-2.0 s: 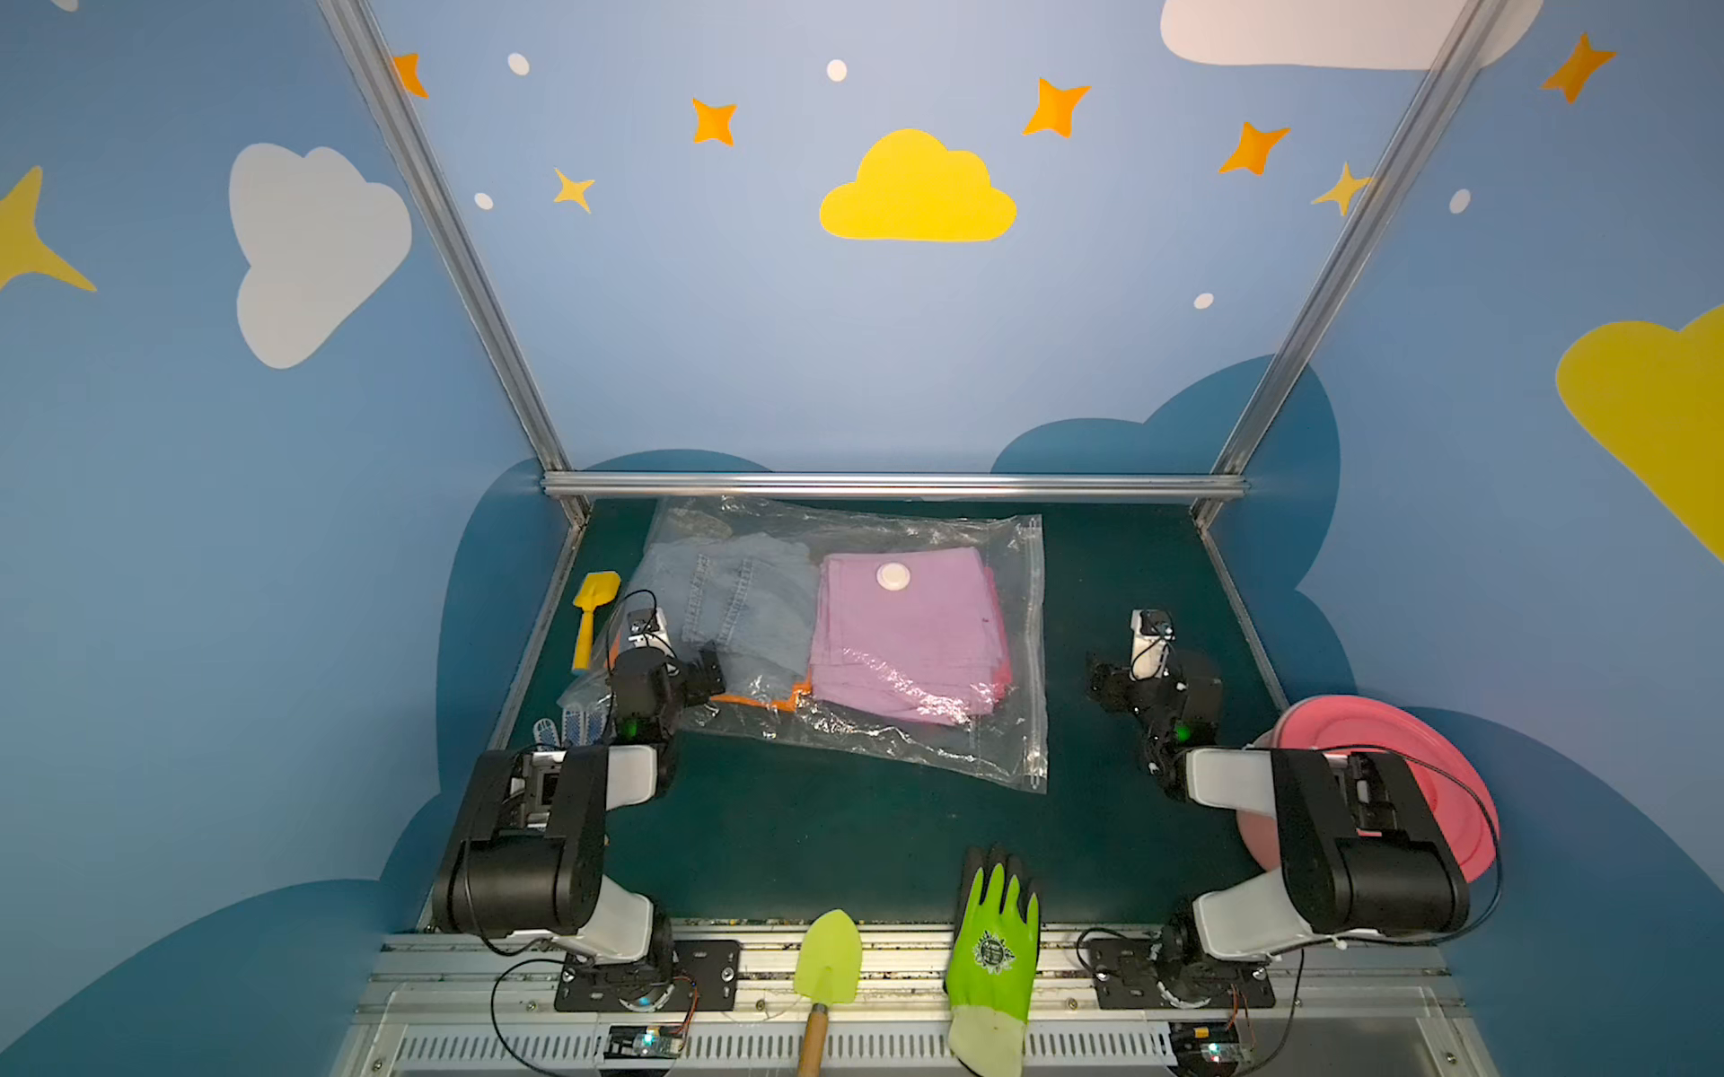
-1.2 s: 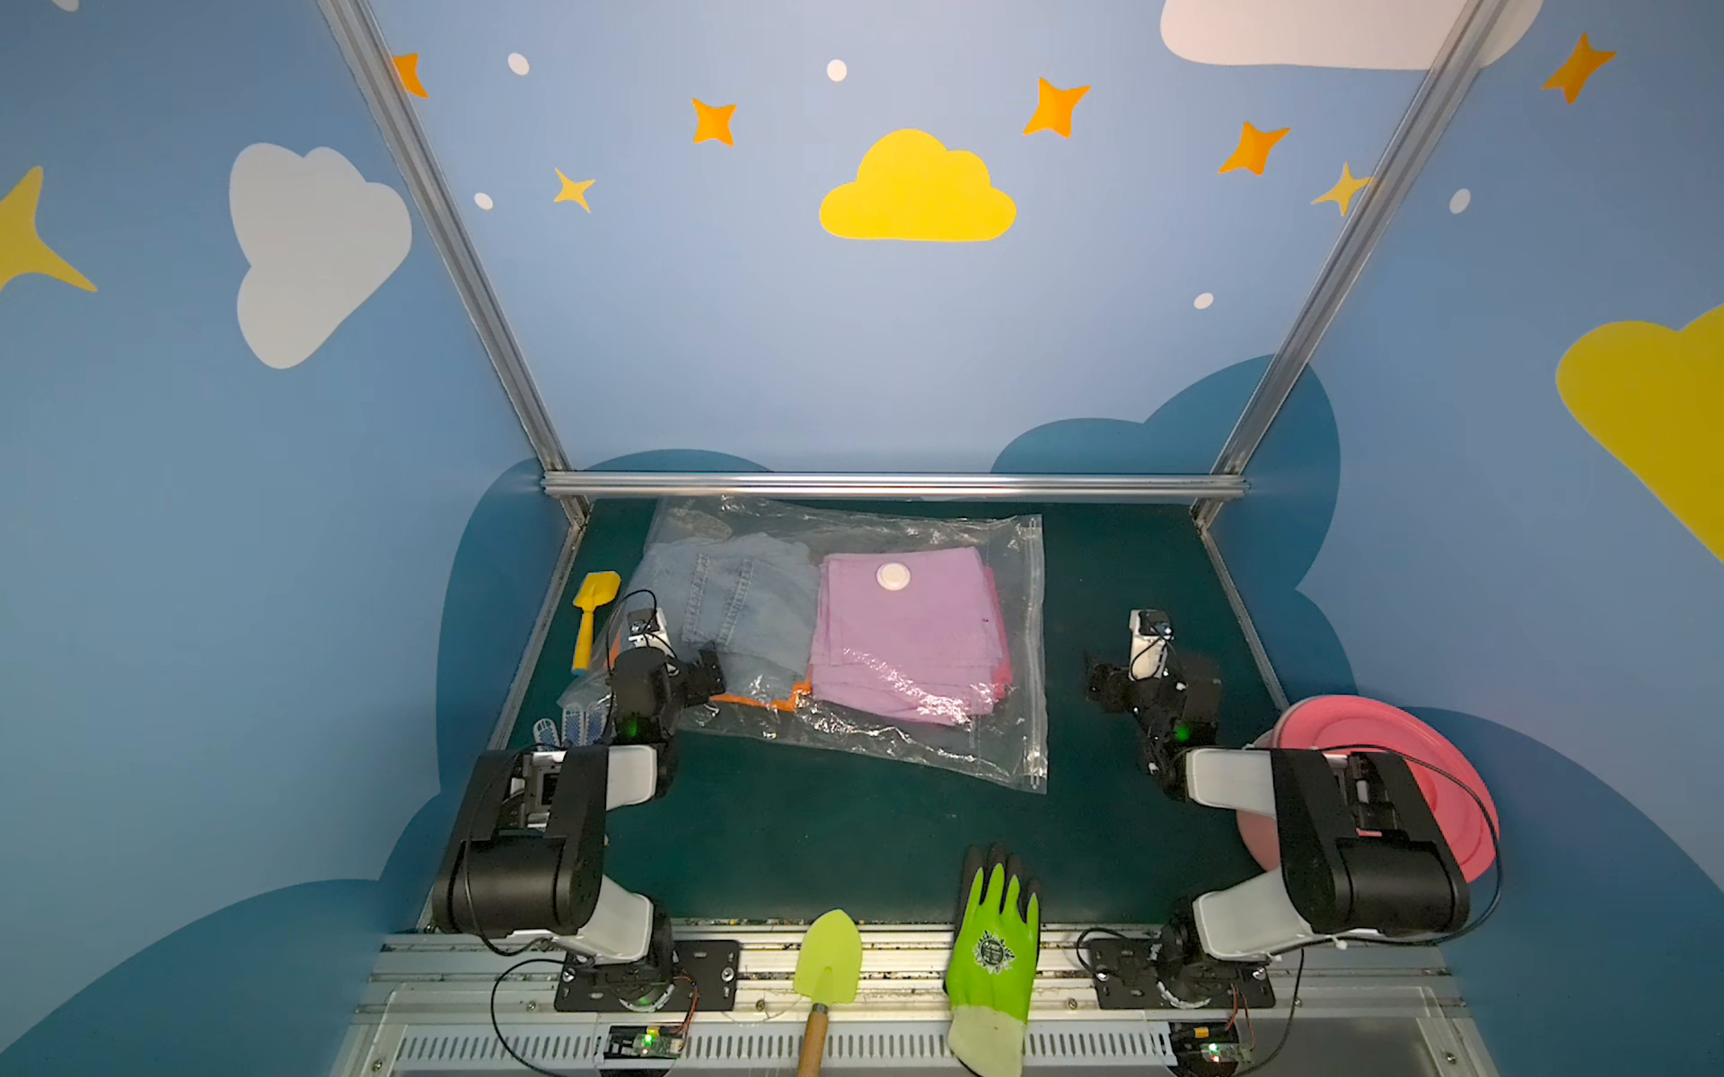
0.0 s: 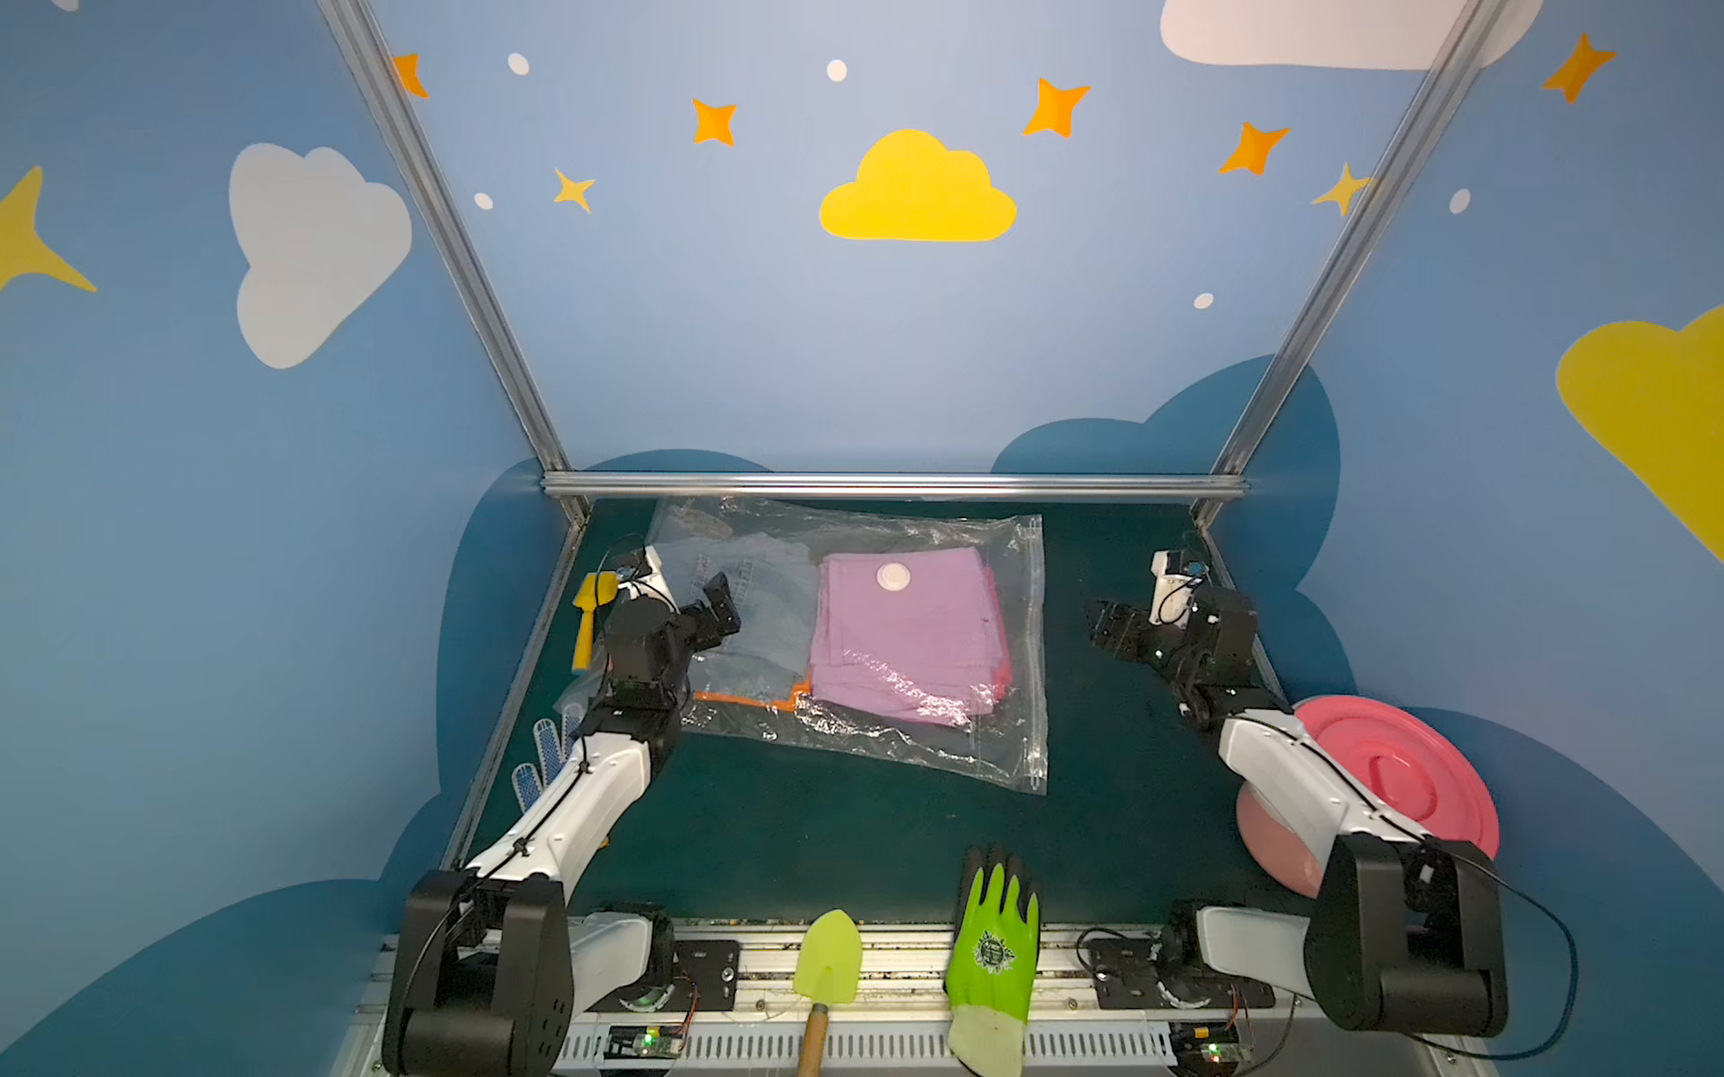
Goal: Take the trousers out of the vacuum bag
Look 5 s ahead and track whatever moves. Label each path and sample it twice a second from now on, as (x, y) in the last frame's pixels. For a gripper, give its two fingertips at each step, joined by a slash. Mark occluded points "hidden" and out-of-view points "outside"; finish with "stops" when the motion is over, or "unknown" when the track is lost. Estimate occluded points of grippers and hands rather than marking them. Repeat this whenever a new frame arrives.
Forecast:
robot's left gripper: (660, 598)/(724, 579) (725, 559)/(777, 545) (826, 559)/(869, 552) (902, 571)/(946, 569) (982, 586)/(1033, 586) (992, 628)/(1045, 631) (1003, 637)/(1055, 645) (1017, 664)/(1054, 671) (1032, 662)/(1034, 662) (1031, 654)/(1033, 655) (1036, 619)/(1037, 620)
robot's right gripper: (1085, 602)/(1134, 611) (1052, 666)/(1084, 687) (1014, 715)/(1042, 733) (1018, 709)/(1025, 712) (1002, 714)/(1003, 713) (997, 718)/(999, 717) (1001, 723)/(1003, 723) (1010, 723)/(1012, 723) (1012, 723)/(1015, 723) (1036, 726)/(1067, 728) (1070, 710)/(1090, 726)

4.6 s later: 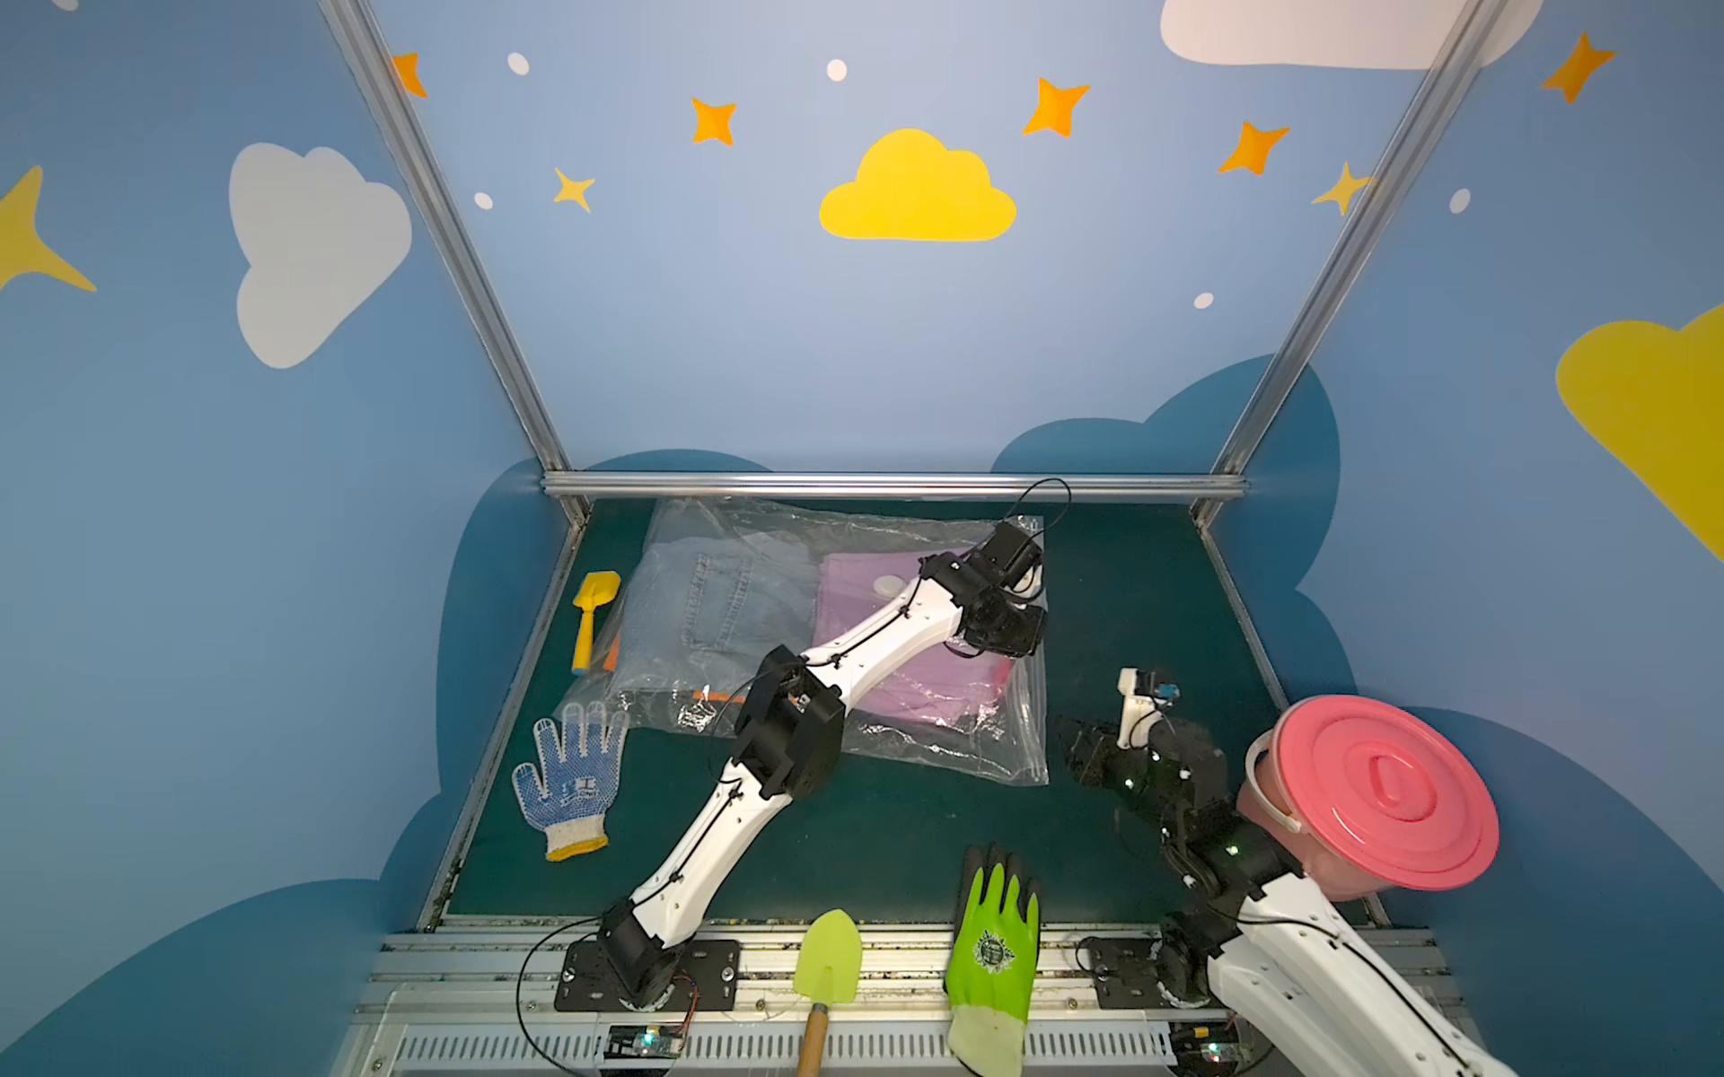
robot's right gripper: (1058, 717)/(1087, 723) (1062, 703)/(1081, 719) (1033, 644)/(1047, 656) (1013, 632)/(1025, 644) (996, 635)/(1008, 645) (983, 628)/(996, 635) (981, 630)/(998, 638) (970, 626)/(985, 633) (964, 631)/(978, 638) stops

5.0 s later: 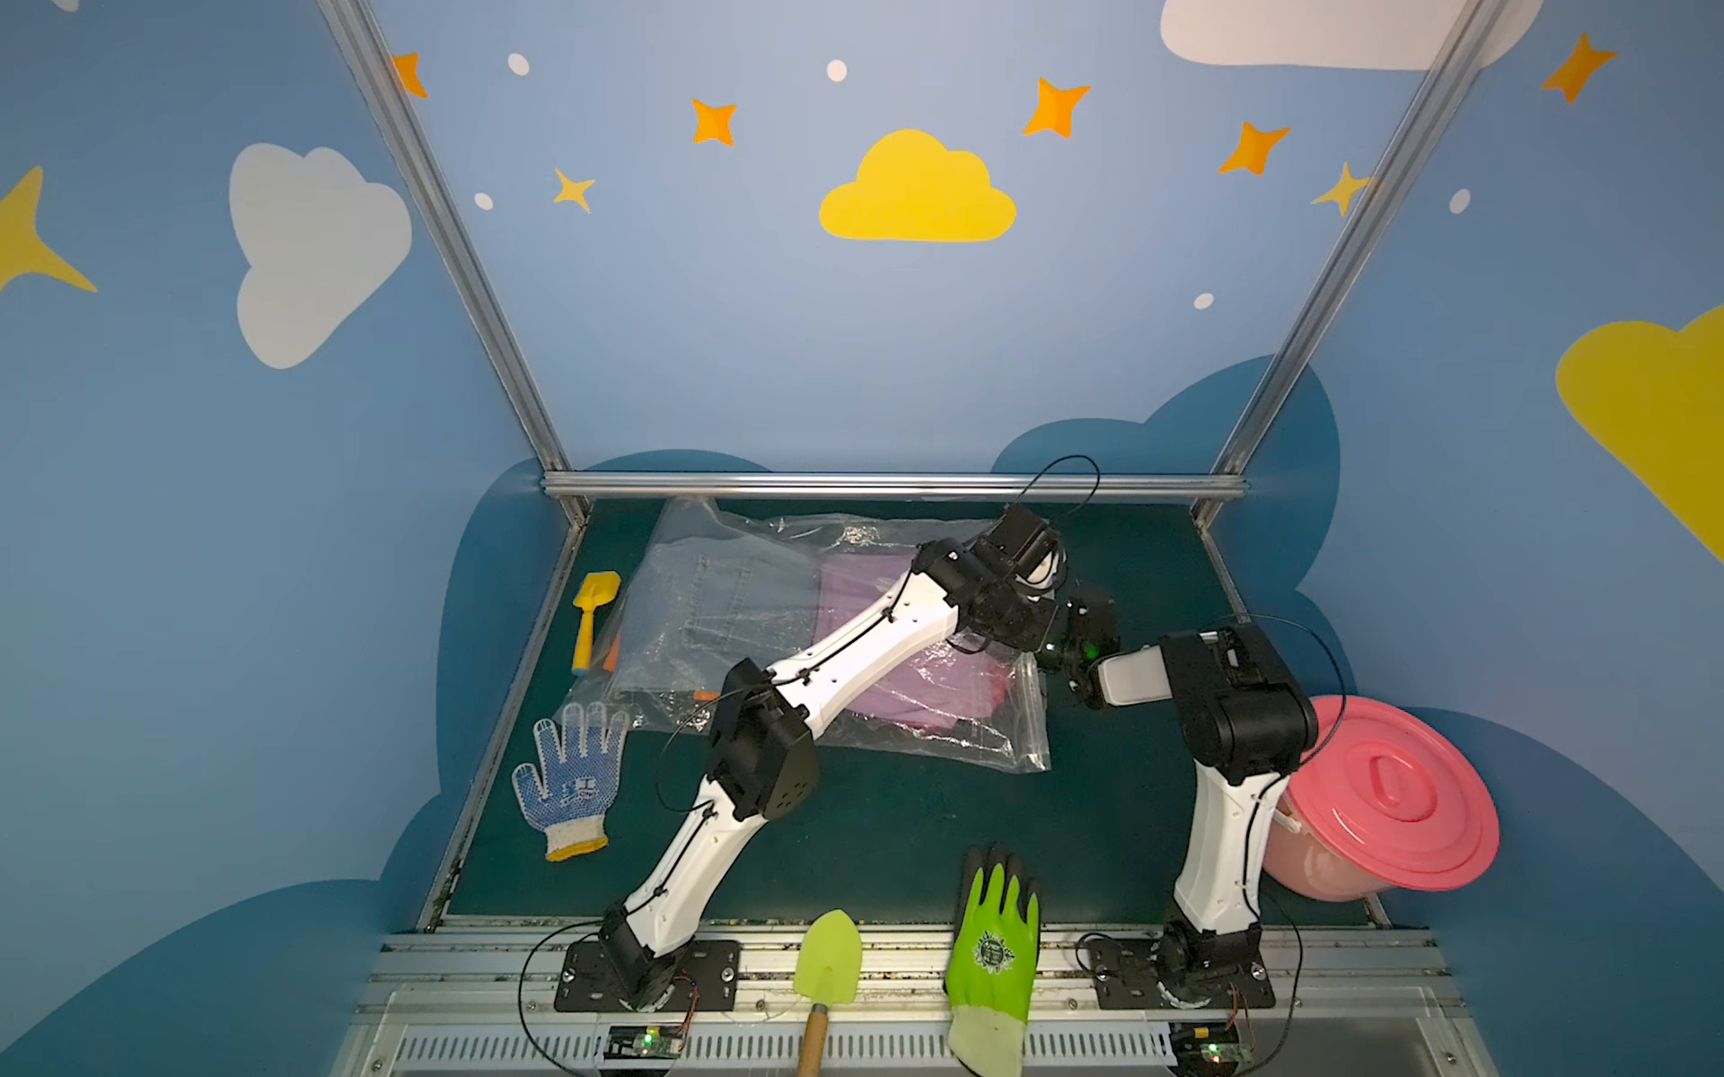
folded lilac trousers: (908, 635) (914, 640) (920, 644) (927, 649) (925, 647) (922, 646) (920, 646) (927, 648) (940, 650) (954, 652) (1002, 645)
robot's right gripper: (965, 634)/(967, 634) (987, 635)/(988, 636) (993, 642)/(1002, 648) (982, 642)/(992, 651) (980, 635)/(990, 644) (975, 629)/(982, 635) (964, 639)/(965, 640) (973, 632)/(974, 632) (988, 630)/(990, 631) (1009, 633)/(1010, 634) (1037, 627)/(1039, 628)

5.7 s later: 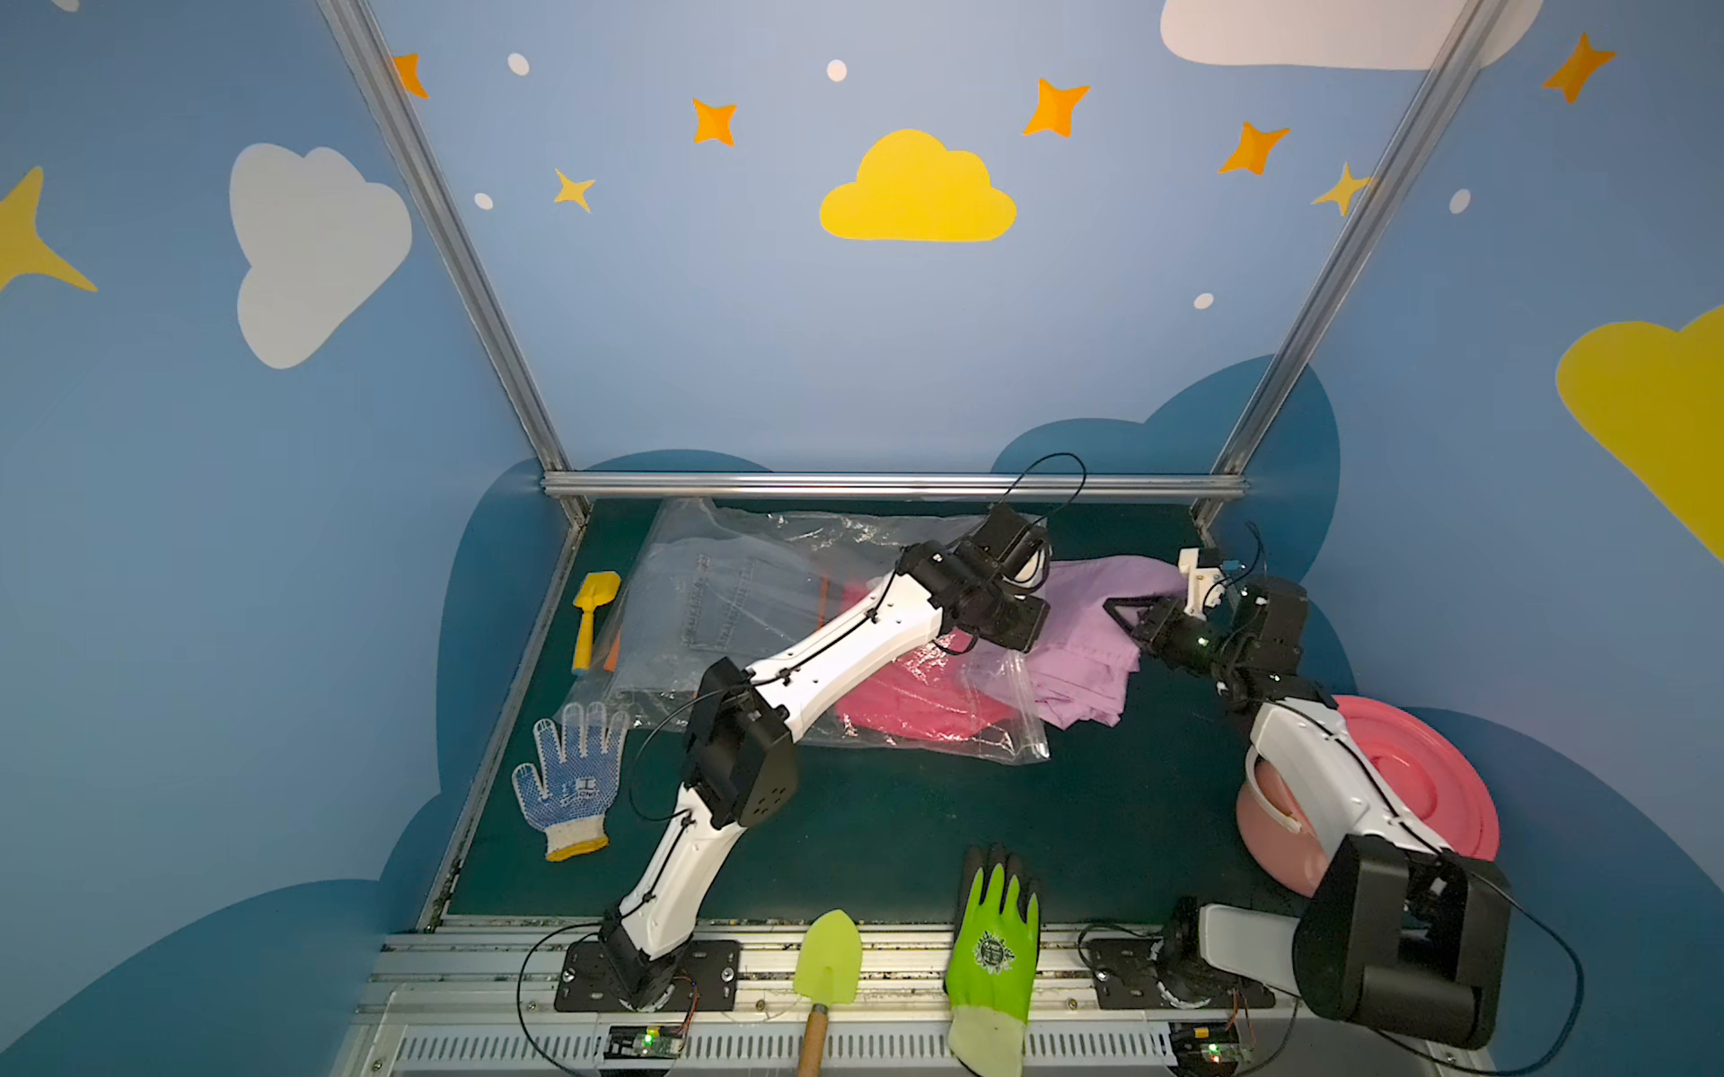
folded lilac trousers: (1069, 635) (1123, 631) (1142, 600) (1149, 577) (1147, 566) (1137, 576) (1127, 594) (1123, 607) (1124, 618) stops
robot's right gripper: (1108, 603)/(1110, 605) (1159, 593)/(1161, 596) (1184, 554)/(1186, 557) (1195, 529)/(1197, 531) (1195, 518)/(1197, 521) (1185, 538)/(1187, 541) (1173, 576)/(1174, 579) (1167, 607)/(1168, 610) (1162, 630)/(1163, 633) (1153, 640)/(1160, 652) (1140, 639)/(1160, 675)

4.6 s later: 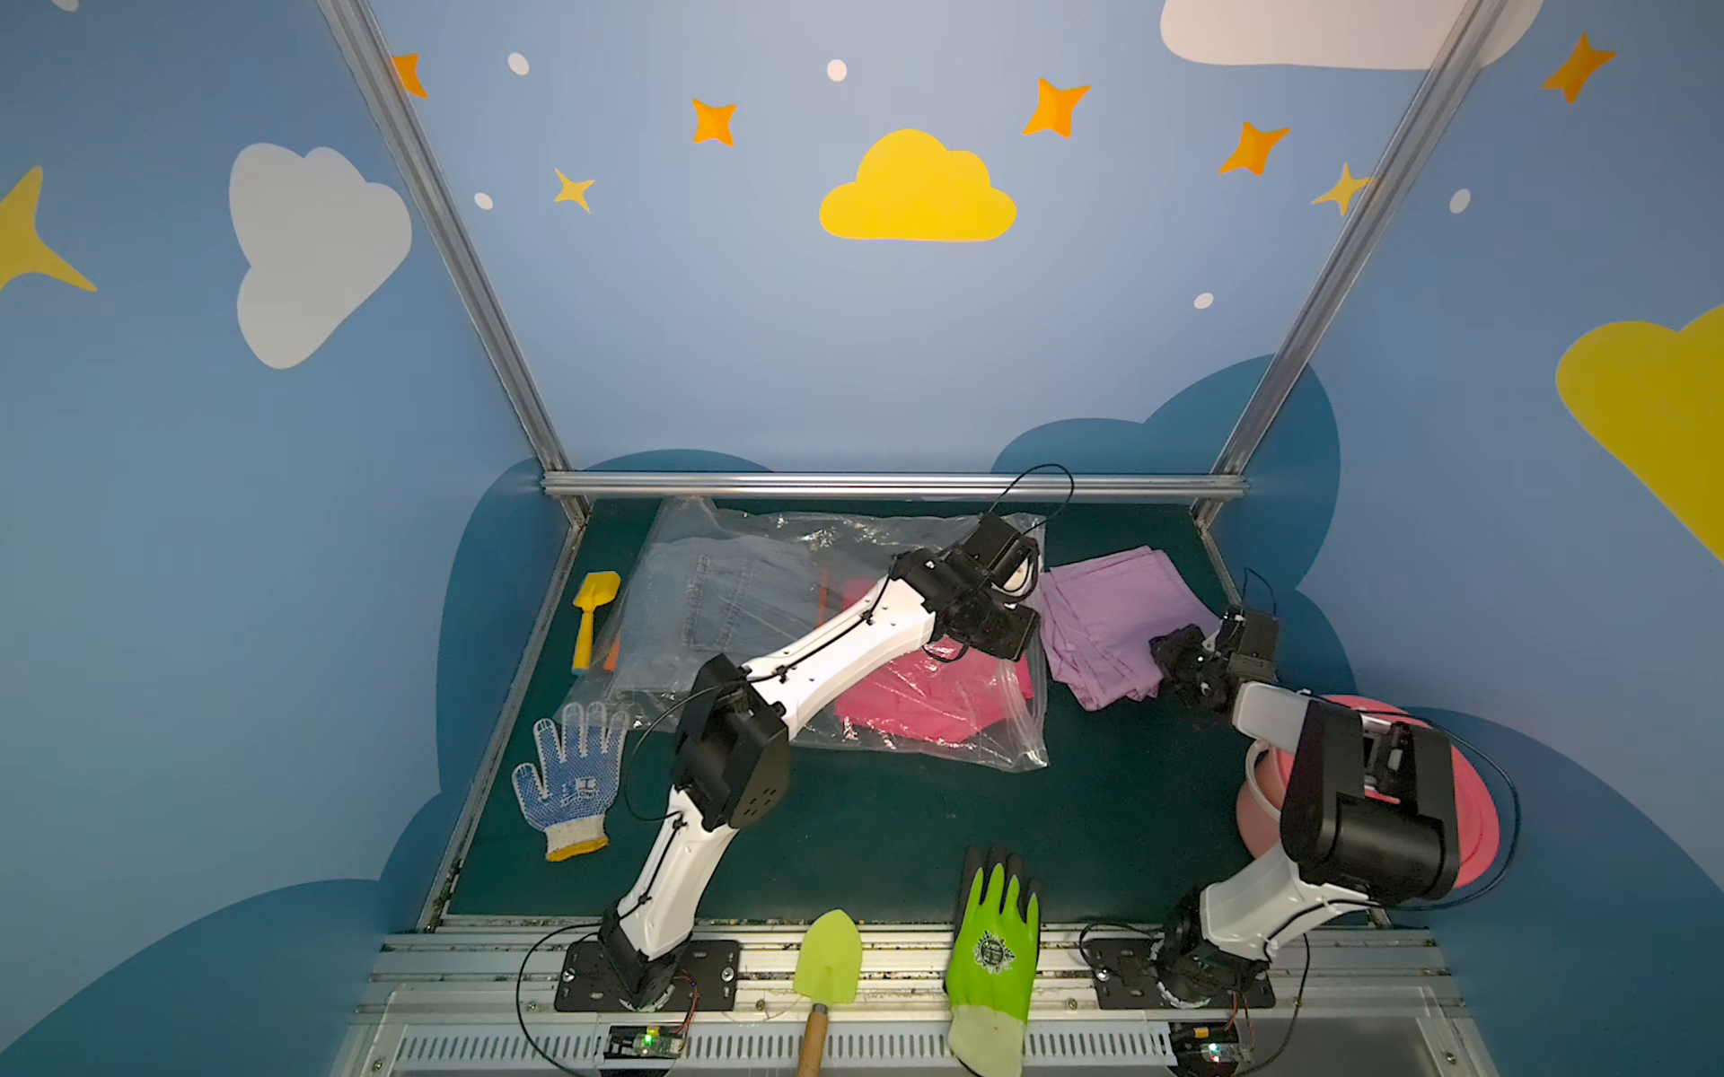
robot's right gripper: (1151, 640)/(1160, 656) (1138, 637)/(1161, 680) (1140, 625)/(1169, 673) (1140, 610)/(1170, 657) (1109, 604)/(1137, 646) (1018, 617)/(1041, 643) (999, 631)/(1024, 651) (995, 631)/(1021, 648) (992, 633)/(1012, 646) (992, 640)/(1002, 646) (991, 643)/(994, 645)

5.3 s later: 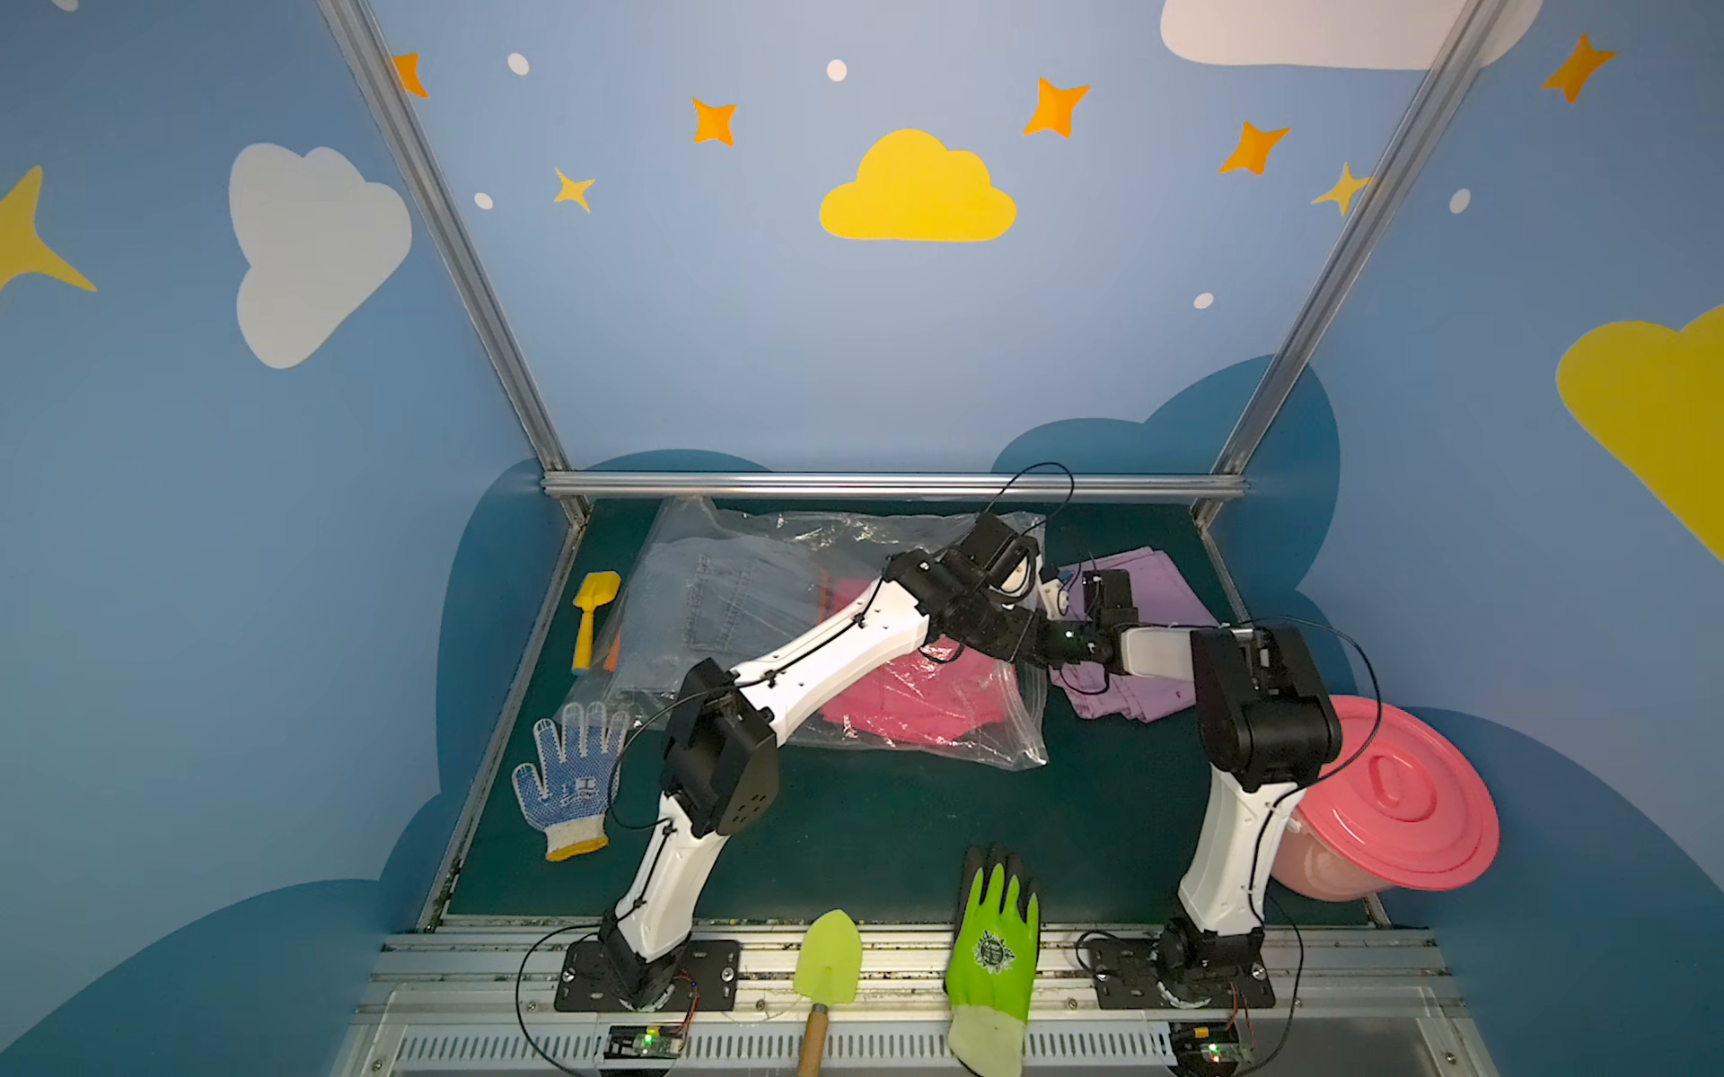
folded bright pink trousers: (916, 657) (915, 658) (914, 659) (913, 660) (909, 660) (913, 660) (930, 658) (960, 651) (993, 641) (1027, 631) (1053, 625)
robot's right gripper: (982, 635)/(994, 643) (970, 638)/(981, 645) (973, 639)/(975, 641) (965, 638)/(981, 649) (963, 643)/(970, 648) (968, 642)/(971, 644) (989, 629)/(992, 631) (1015, 623)/(1017, 626) (1045, 608)/(1048, 611) (1070, 598)/(1073, 601) (1101, 589)/(1105, 592)

